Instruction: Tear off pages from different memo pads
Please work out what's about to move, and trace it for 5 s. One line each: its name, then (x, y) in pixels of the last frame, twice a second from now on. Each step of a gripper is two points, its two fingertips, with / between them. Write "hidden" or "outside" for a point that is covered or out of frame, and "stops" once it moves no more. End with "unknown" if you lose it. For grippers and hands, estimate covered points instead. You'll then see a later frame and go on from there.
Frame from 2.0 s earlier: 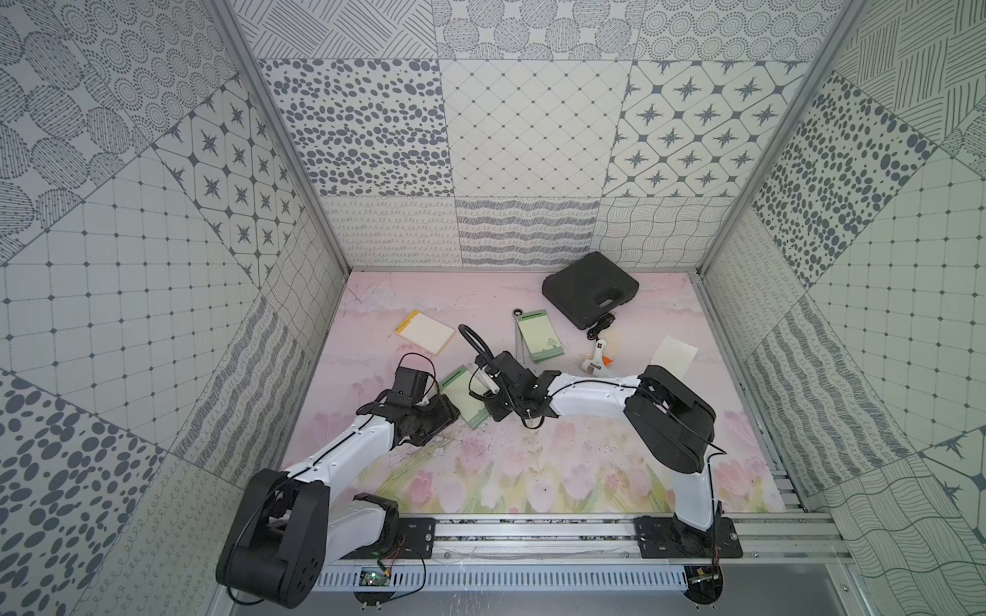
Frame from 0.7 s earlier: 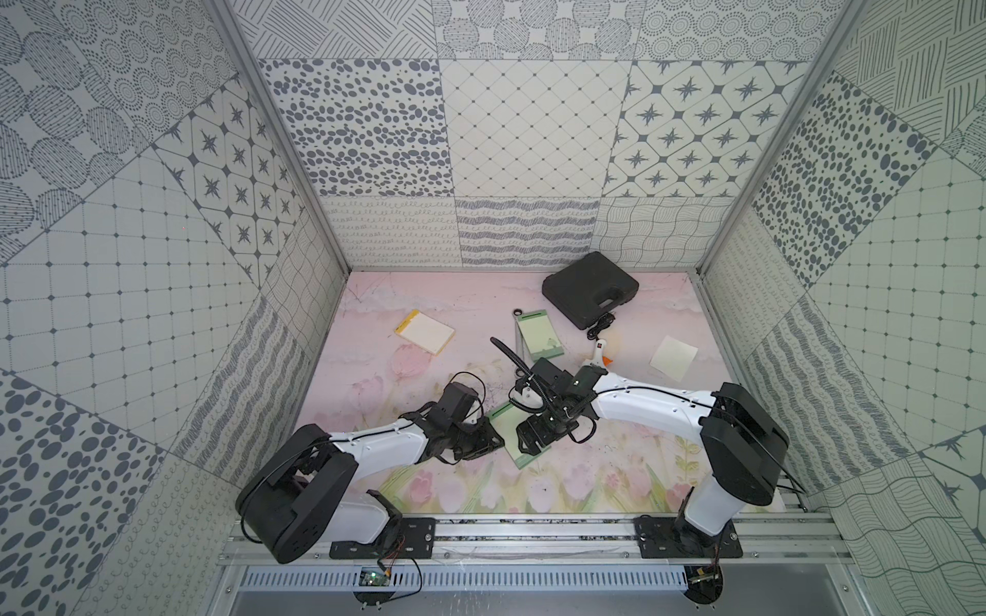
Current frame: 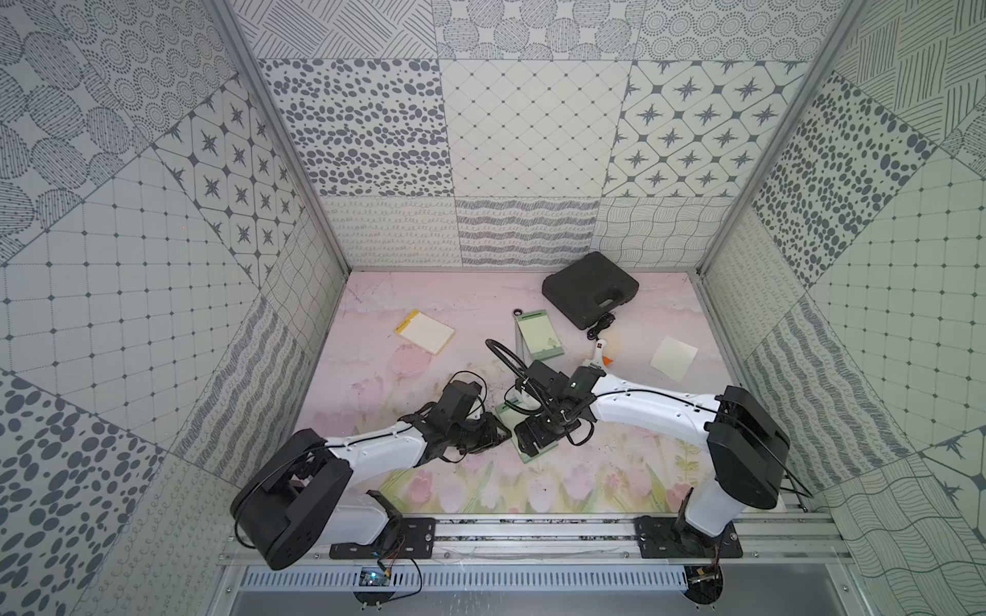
robot's left gripper: (502, 438)/(510, 435) (486, 452)/(495, 448) (478, 452)/(487, 448) (479, 453)/(488, 448) (482, 452)/(491, 448) (488, 455)/(499, 450) (500, 451)/(511, 447) (503, 449)/(512, 446) (500, 450)/(509, 447) (500, 448)/(509, 444) (490, 449)/(499, 446)

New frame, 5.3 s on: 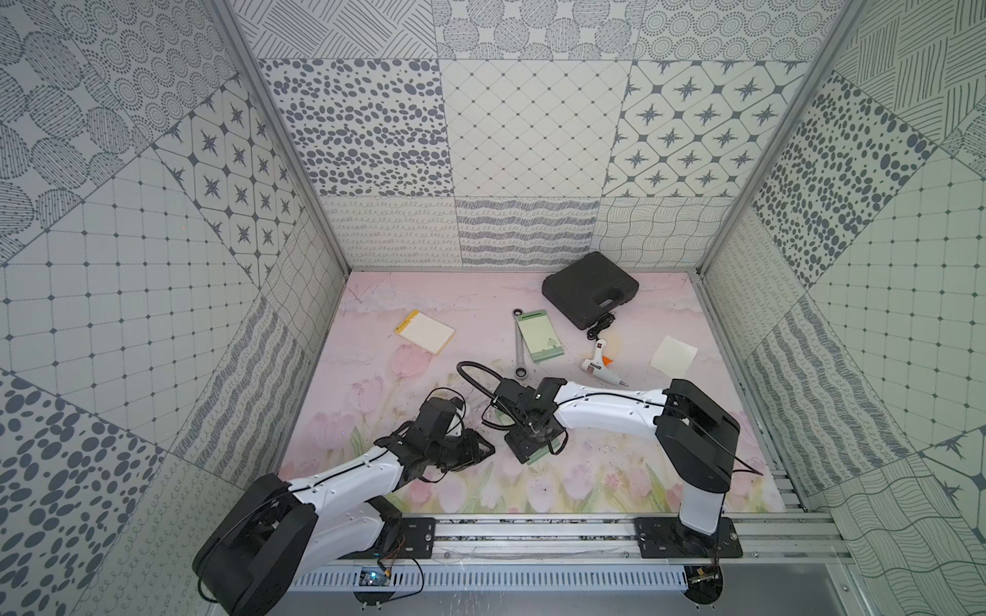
robot's left gripper: (485, 454)/(494, 450) (485, 456)/(494, 452) (486, 456)/(495, 452) (489, 455)/(498, 451) (489, 455)/(498, 451) (494, 451)/(505, 447) (502, 448)/(512, 443) stops

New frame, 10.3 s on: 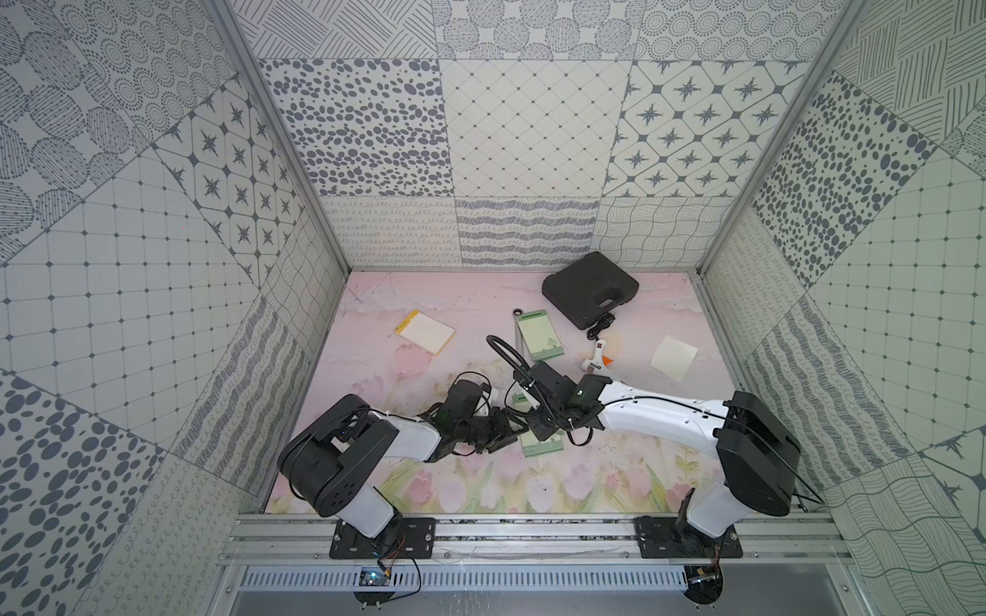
green memo pad: (535, 423) (529, 421) (524, 422) (521, 423) (504, 413) (471, 396) (447, 385) (445, 381) stops
green memo pad: (539, 334) (539, 334) (539, 334) (539, 334) (539, 334) (539, 334) (539, 334) (539, 334) (538, 335) (536, 346) (541, 382)
pale green memo page: (533, 420) (529, 417) (526, 414) (538, 404) (589, 370) (632, 340) hidden hidden (655, 383) hidden (655, 383)
robot's left gripper: (516, 439)/(527, 430) (518, 439)/(529, 430) (523, 436)/(526, 434) (522, 437)/(524, 435) (514, 436)/(517, 434) (466, 400)/(469, 397) (448, 394)/(450, 391) (425, 385)/(438, 373) (429, 377)/(445, 365) (444, 384)/(461, 374) (463, 397)/(481, 390)
robot's right gripper: (535, 419)/(535, 418) (534, 412)/(535, 412) (536, 409)/(537, 409) (549, 402)/(550, 402) (587, 372)/(588, 372) (661, 350)/(662, 350) (643, 372)/(668, 372) (575, 344)/(602, 346) (534, 328)/(554, 329) (534, 335)/(549, 333) (543, 380)/(557, 376)

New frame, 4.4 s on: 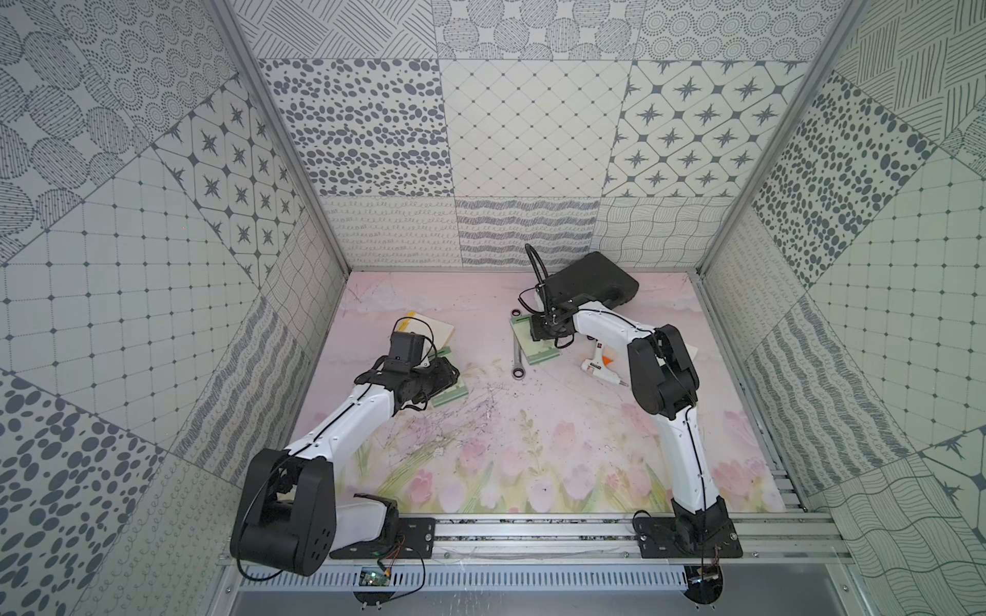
green memo pad: (535, 339) (540, 375) (550, 422) (556, 451) (556, 451) (554, 447) (541, 428) stops
robot's left gripper: (441, 383)/(458, 373) (460, 394)/(478, 386) (474, 412)/(492, 405) (490, 412)/(506, 407) (495, 425)/(509, 420) (494, 430)/(508, 425) (495, 427)/(508, 422) (492, 428)/(506, 424) (491, 435)/(504, 431) stops
robot's right gripper: (532, 333)/(548, 331) (542, 367)/(557, 364) (557, 435)/(577, 429) (545, 423)/(571, 415) (540, 447)/(571, 439) (533, 459)/(568, 451) (520, 433)/(551, 426) (521, 446)/(555, 434) stops

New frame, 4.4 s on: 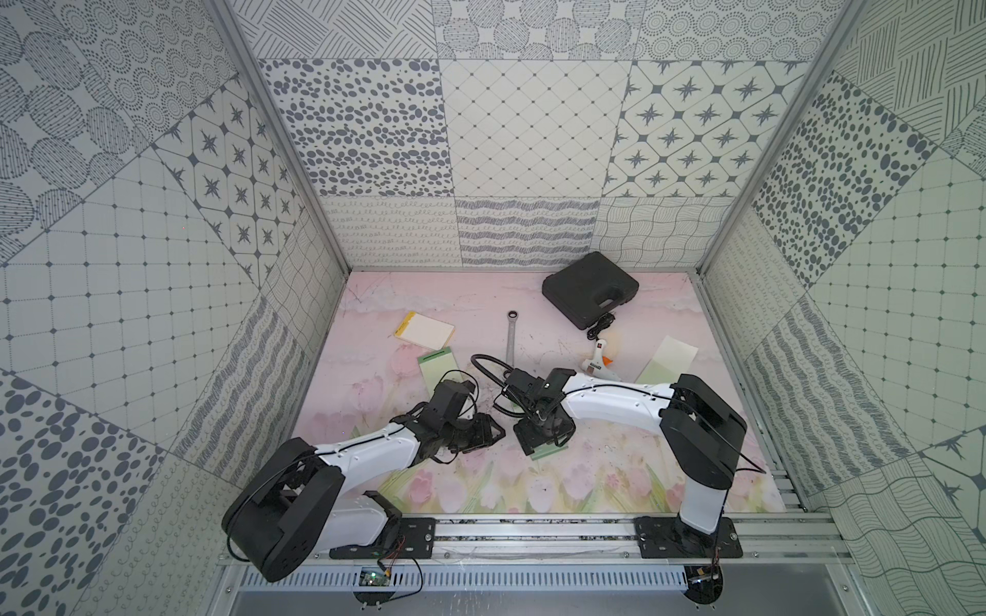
robot's left gripper: (491, 438)/(504, 433) (494, 439)/(507, 435) (503, 443)/(515, 439) (508, 448)/(517, 444) (512, 451)/(520, 448) (516, 454)/(523, 451) (523, 455)/(529, 452) (525, 455)/(530, 453) (529, 454)/(533, 452) (532, 453)/(537, 451) (535, 448)/(541, 444)

